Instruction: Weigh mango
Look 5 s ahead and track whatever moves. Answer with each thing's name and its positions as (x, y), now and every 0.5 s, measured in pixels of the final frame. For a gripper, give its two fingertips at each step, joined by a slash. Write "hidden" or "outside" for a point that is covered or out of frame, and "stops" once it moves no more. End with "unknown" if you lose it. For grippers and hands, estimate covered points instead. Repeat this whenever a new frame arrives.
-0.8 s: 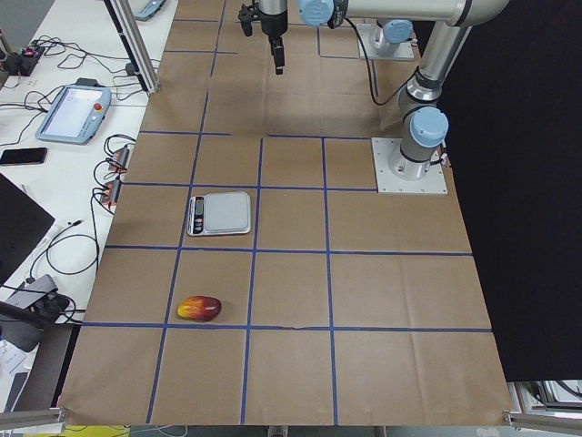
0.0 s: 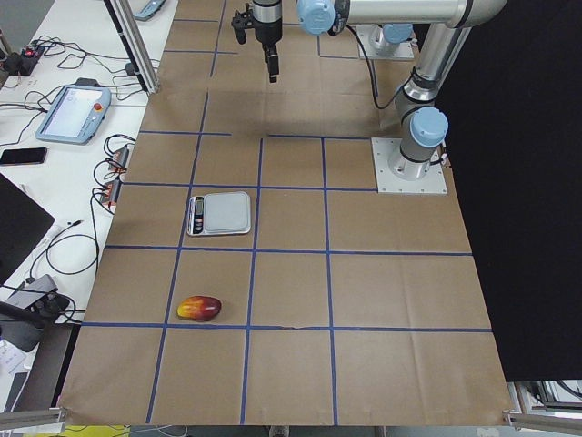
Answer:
red and yellow mango: (199, 308) (199, 308) (199, 308) (199, 308) (199, 308) (199, 308) (199, 308) (196, 299) (192, 289) (199, 230) (207, 211)
black robot gripper: (273, 83)/(274, 75) (252, 135)/(253, 125) (232, 189)/(233, 177) (213, 268)/(215, 254) (203, 319)/(205, 302) (202, 326)/(205, 305) (201, 333)/(205, 308) (198, 322)/(201, 299) (193, 308)/(197, 288) (200, 246)/(203, 229) (210, 224)/(212, 207)

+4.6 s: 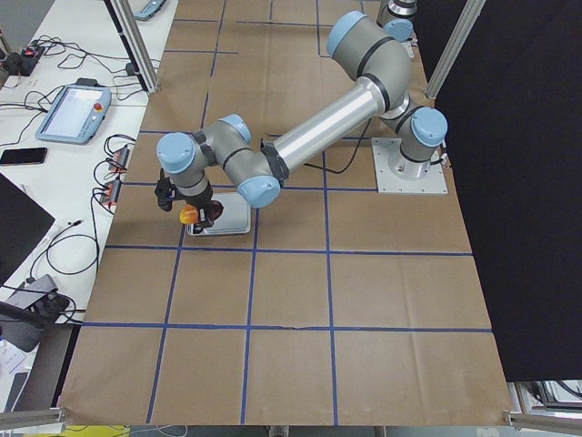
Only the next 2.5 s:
red and yellow mango: (201, 212) (209, 210) (218, 209) (225, 208) stops
black robot gripper: (203, 228)/(206, 211) (212, 222)/(215, 206) (222, 217)/(224, 201) (233, 202)/(234, 187) (249, 151)/(250, 139) (266, 101)/(267, 91)

